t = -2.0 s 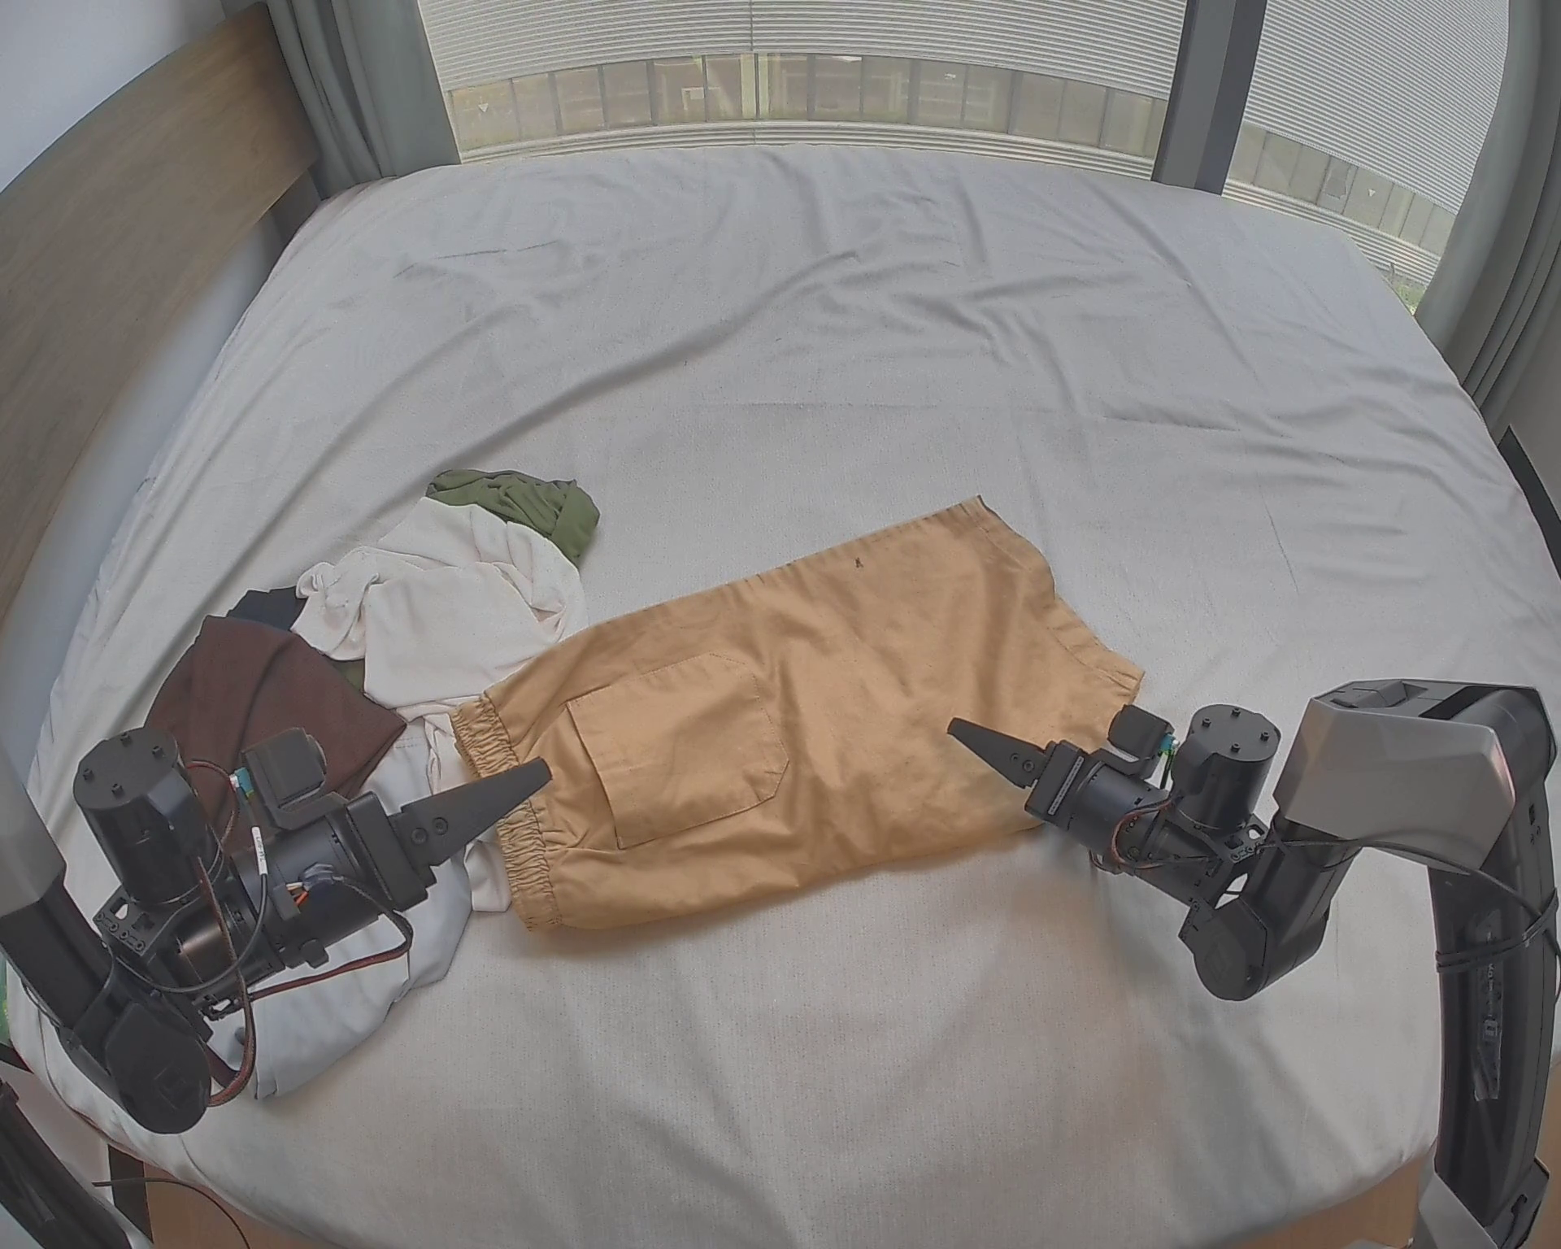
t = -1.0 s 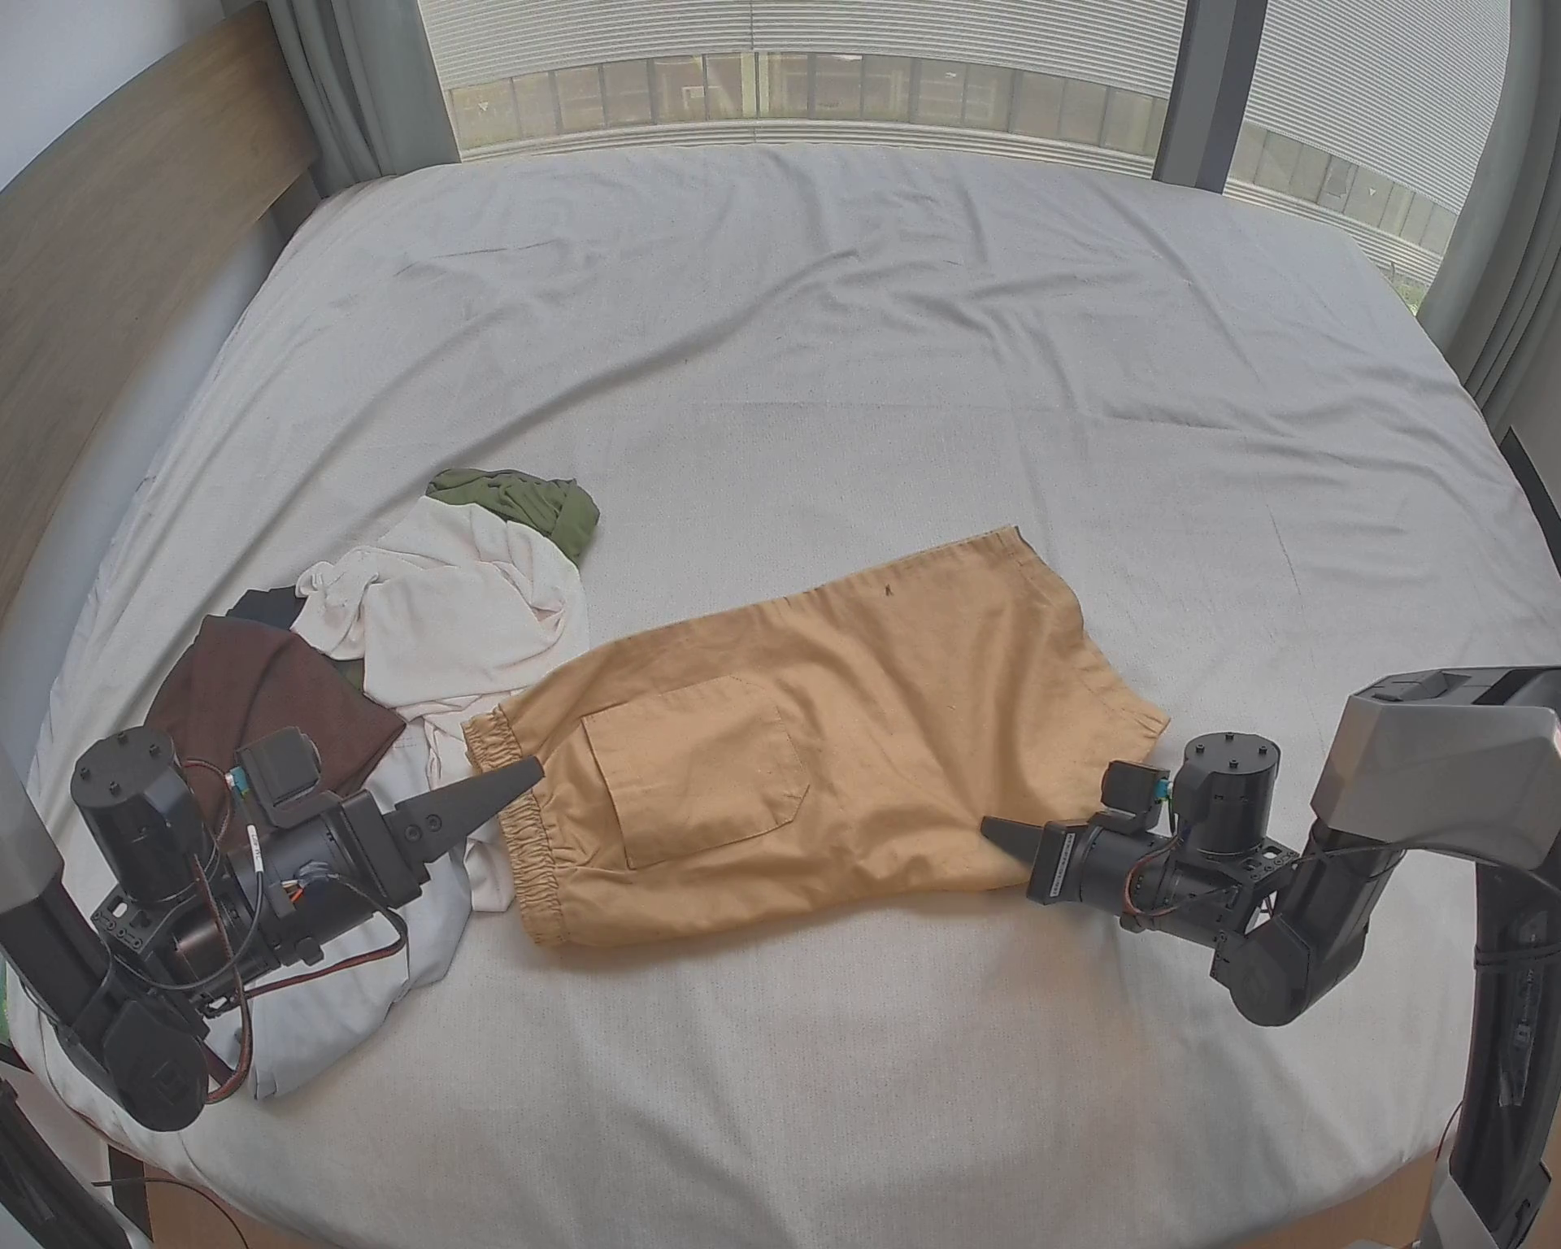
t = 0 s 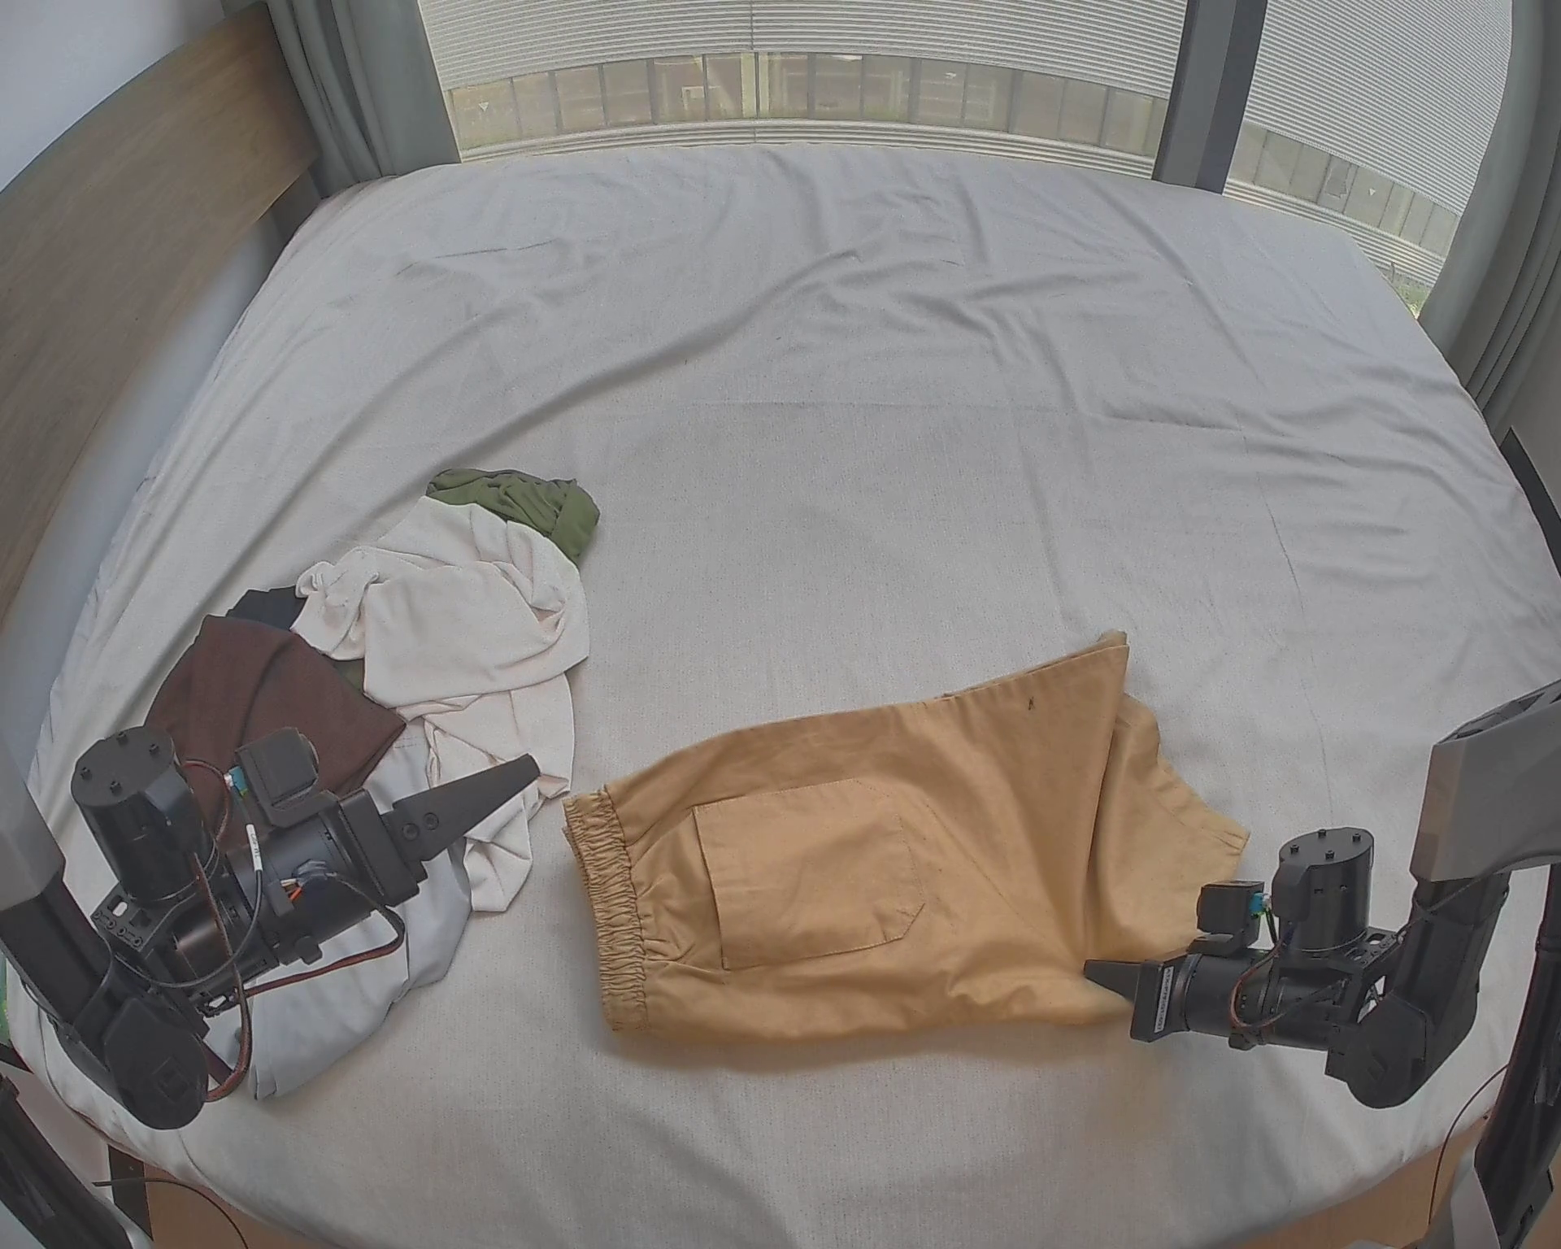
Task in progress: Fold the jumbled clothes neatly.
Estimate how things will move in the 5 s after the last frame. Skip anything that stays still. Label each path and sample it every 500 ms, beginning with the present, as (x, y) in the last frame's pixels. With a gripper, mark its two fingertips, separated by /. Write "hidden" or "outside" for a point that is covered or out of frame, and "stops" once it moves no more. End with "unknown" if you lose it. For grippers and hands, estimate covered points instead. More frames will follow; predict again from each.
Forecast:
tan shorts: (910, 861) (910, 861) (910, 861) (910, 861) (910, 861) (910, 861) (910, 861) (897, 861) (855, 858) (818, 859) (836, 862)
robot's left gripper: (477, 787)/(528, 767) (483, 803)/(537, 783) (489, 814)/(543, 794) (512, 876)/(570, 856) (556, 945)/(629, 933) (606, 952)/(690, 939) (653, 937)/(735, 916) (666, 927)/(684, 921) (600, 905)/(611, 901) (531, 904)/(542, 900) (609, 872)/(619, 869)
robot's right gripper: (1090, 962)/(1095, 961) (1067, 988)/(1125, 971) (966, 1115)/(1040, 1050) (915, 950)/(977, 881) (963, 872)/(1024, 819) (991, 840)/(1051, 795) (999, 832)/(1058, 788) (998, 835)/(1057, 790) (998, 839)/(1058, 795) (996, 841)/(1056, 796) (1004, 826)/(1064, 784)

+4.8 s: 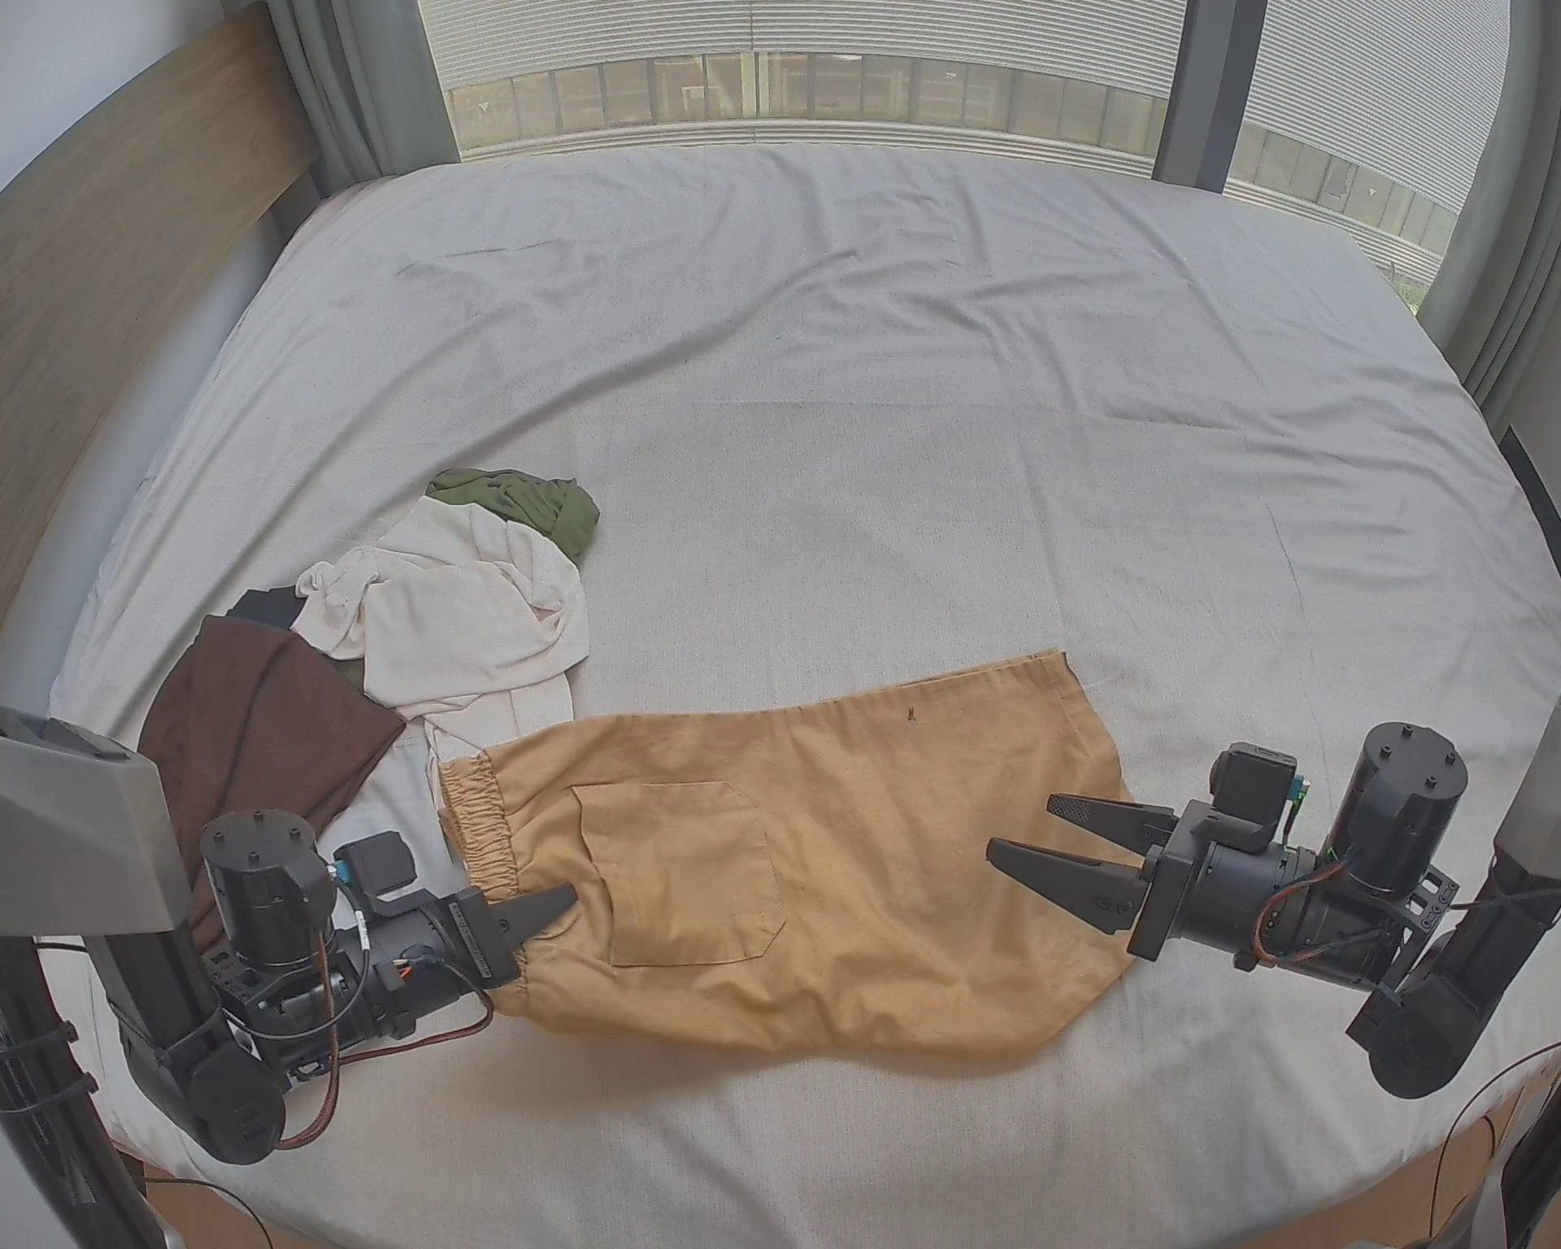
tan shorts: (815, 866) (868, 856) (917, 844) (948, 836) (965, 840) (977, 845) (983, 843) (984, 847) stops
robot's left gripper: (557, 895)/(567, 892) (677, 835)/(687, 832) (785, 790)/(797, 788) (868, 787)/(881, 785) (947, 786)/(961, 785) (1019, 810)/(1033, 808) (1066, 800)/(1080, 798) (1071, 810)/(1085, 808) (1023, 799)/(1126, 787) (1036, 825)/(1144, 819) (1024, 817)/(1131, 813)
robot's right gripper: (996, 839)/(1056, 795) (1051, 760)/(1108, 731) (1091, 701)/(1145, 681) (1120, 644)/(1171, 637) (1139, 609)/(1187, 605) (1153, 591)/(1200, 590) stops

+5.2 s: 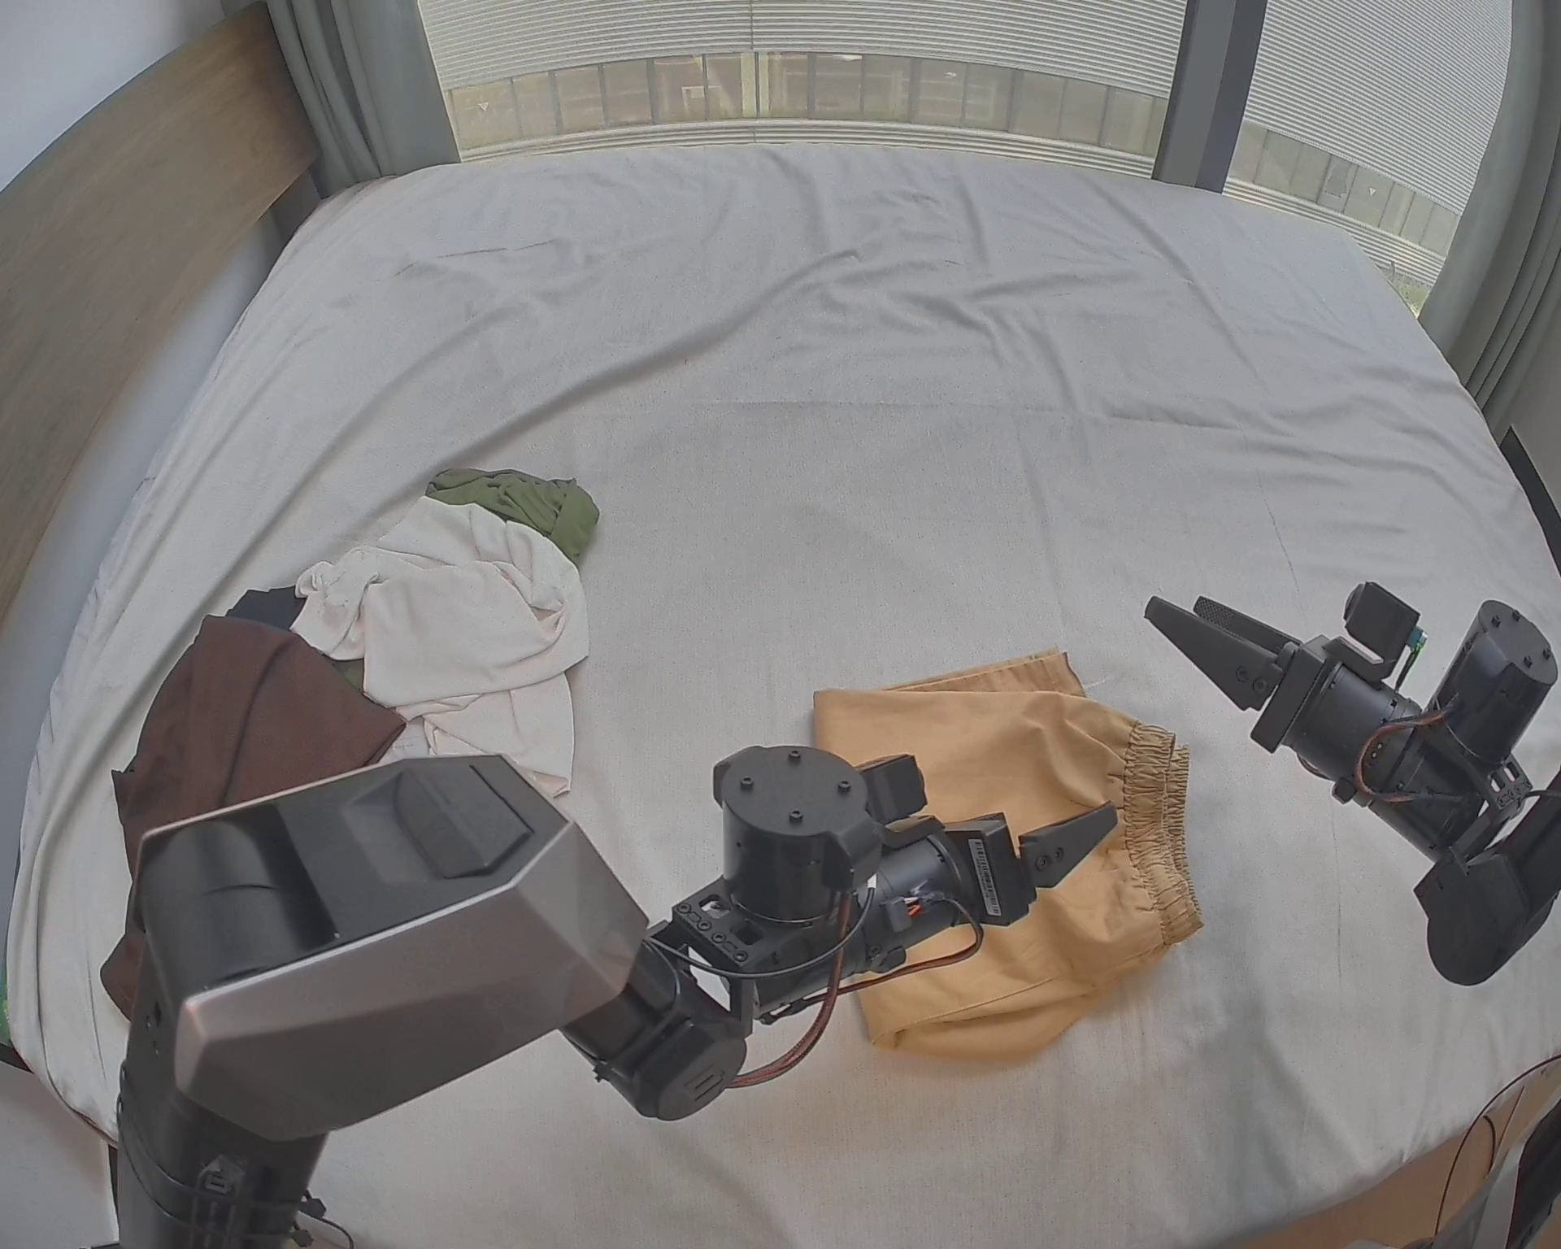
tan shorts: (995, 854) (995, 854) (995, 854) (995, 854) (995, 854) (995, 854) (993, 854) (981, 846) (946, 811) (882, 726) (866, 598)
robot's left gripper: (1003, 814)/(1110, 810) (920, 787)/(1038, 779) (724, 699)/(830, 696) (591, 729)/(670, 750) (596, 833)/(677, 883) (612, 844)/(693, 898) (622, 875)/(705, 926) (606, 876)/(688, 924) (567, 859)/(641, 897) (547, 849)/(616, 883) (542, 837)/(611, 869)
robot's right gripper: (1158, 598)/(1204, 597) (1135, 662)/(1185, 656) (1118, 710)/(1173, 694) (1138, 781)/(1207, 749) (1138, 878)/(1208, 848) (1099, 935)/(1167, 909) (1045, 946)/(1112, 926) (1059, 938)/(1070, 934) (991, 831)/(999, 827) (973, 676)/(978, 673) (945, 498)/(950, 505)

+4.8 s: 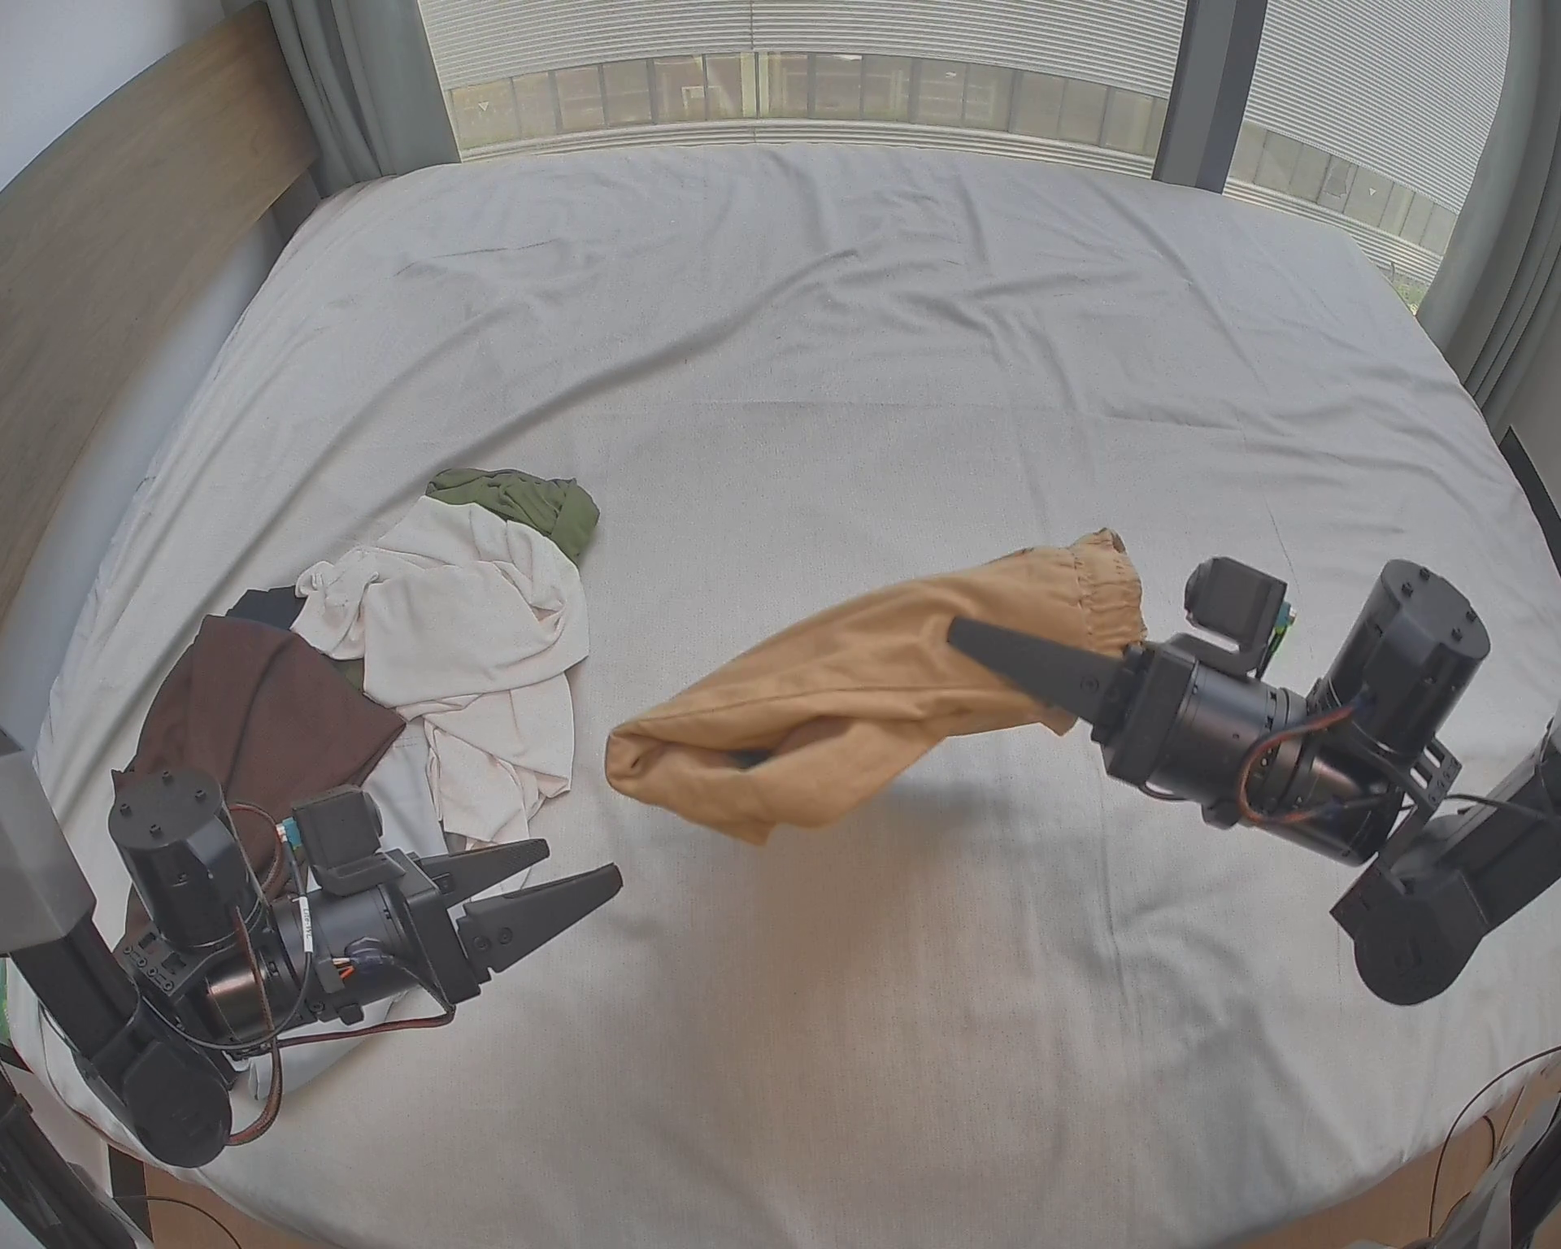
tan shorts: (871, 688) (859, 464) (810, 407) (848, 389) (840, 485) (833, 551) (840, 574) stops
robot's left gripper: (543, 844)/(612, 877) (540, 829)/(609, 862) (542, 828)/(610, 863) (544, 832)/(610, 867) (540, 833)/(605, 868) (525, 828)/(586, 860) (514, 820)/(574, 850) (514, 814)/(574, 844) (485, 714)/(511, 749) (317, 796)/(248, 901) (174, 975)/(172, 1102)
robot's right gripper: (958, 613)/(963, 614) (925, 371)/(931, 383) (864, 313)/(871, 324) (902, 282)/(908, 293) (876, 419)/(883, 428) (876, 565)/(884, 571) (868, 635)/(914, 654) (974, 678)/(1036, 690) (1145, 593)/(1198, 591) (1424, 728)/(1417, 655) (1558, 940)/outside

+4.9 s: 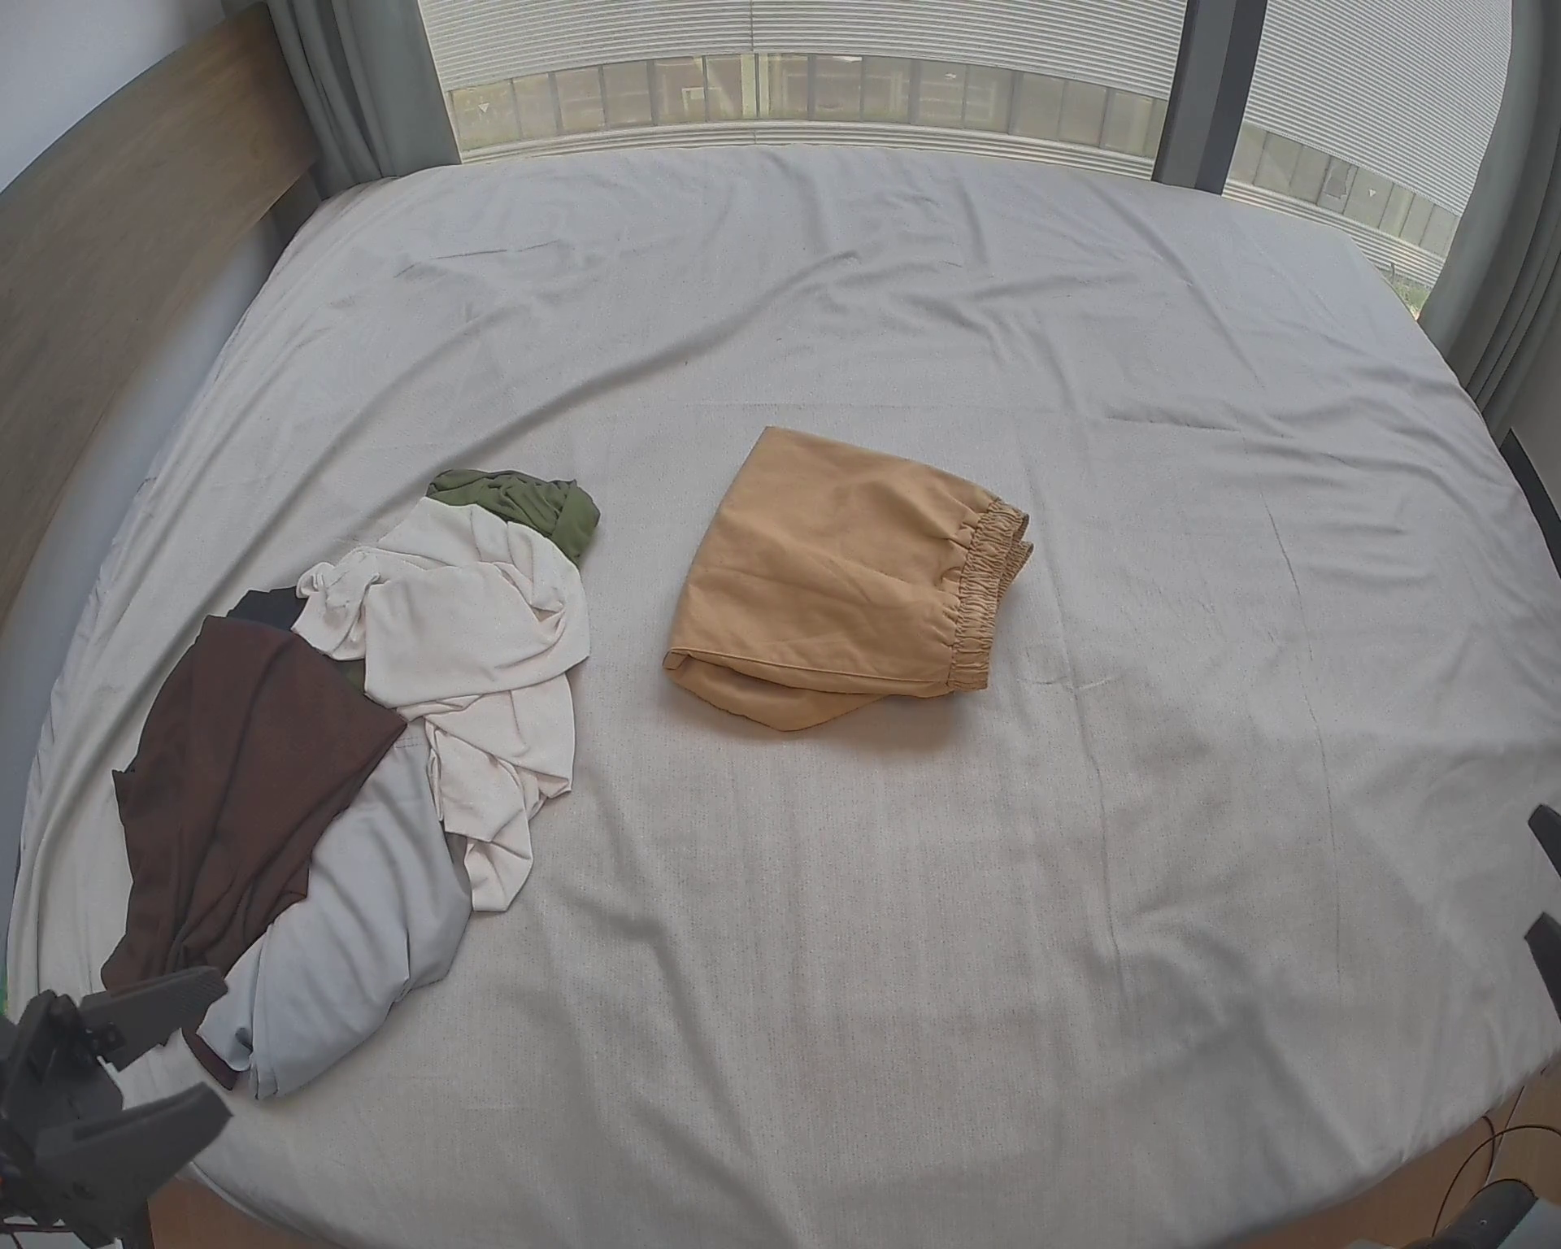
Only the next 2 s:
robot's left gripper: (218, 972)/(214, 1095) (115, 1053)/(137, 1232) (124, 1050)/(213, 1184) (75, 1040)/(173, 1105) (72, 1046)/(183, 1112)
robot's right gripper: (1545, 904)/(1543, 801) (1512, 1098)/(1555, 957) (1480, 1035)/(1559, 975) stops

